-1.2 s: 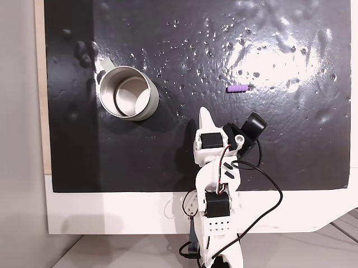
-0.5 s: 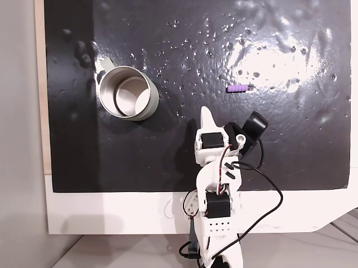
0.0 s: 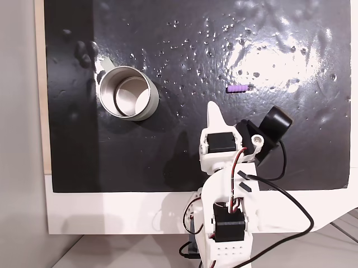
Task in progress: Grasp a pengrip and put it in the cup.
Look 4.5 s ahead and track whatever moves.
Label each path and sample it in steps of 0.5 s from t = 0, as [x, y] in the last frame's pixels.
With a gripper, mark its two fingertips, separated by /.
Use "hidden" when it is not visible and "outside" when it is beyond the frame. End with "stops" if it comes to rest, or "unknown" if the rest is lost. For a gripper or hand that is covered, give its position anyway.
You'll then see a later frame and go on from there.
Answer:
purple pen grip: [238, 88] [238, 88] [238, 88] [238, 88] [238, 88] [238, 90] [249, 79] [227, 71] [186, 71] hidden
gripper: [214, 104]/[214, 104] [239, 89]/[242, 78] [249, 88]/[255, 65] [246, 94]/[251, 74] [243, 95]/[246, 76] [243, 94]/[243, 91] [253, 80]/[253, 79] [261, 69]/[262, 67] [180, 72]/[180, 71] [130, 88]/[129, 87]

